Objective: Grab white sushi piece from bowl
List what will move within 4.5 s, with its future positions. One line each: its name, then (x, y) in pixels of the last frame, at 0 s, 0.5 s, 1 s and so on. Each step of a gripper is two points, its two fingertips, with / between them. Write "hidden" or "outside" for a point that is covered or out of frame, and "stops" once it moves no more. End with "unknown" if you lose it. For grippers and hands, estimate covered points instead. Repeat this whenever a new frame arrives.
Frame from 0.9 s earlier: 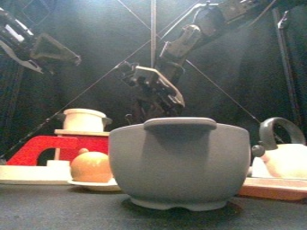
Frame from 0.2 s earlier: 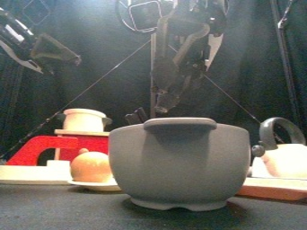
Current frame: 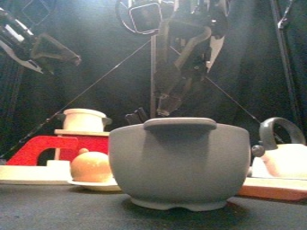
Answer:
right gripper: (163, 98)/(163, 114) (178, 118)/(177, 127) (182, 133)/(182, 139) (175, 141)/(179, 145) (177, 143)/(180, 146) (179, 140)/(182, 143) (190, 129)/(192, 132) (208, 128)/(205, 132) (212, 146)/(209, 147) (214, 157)/(211, 156)

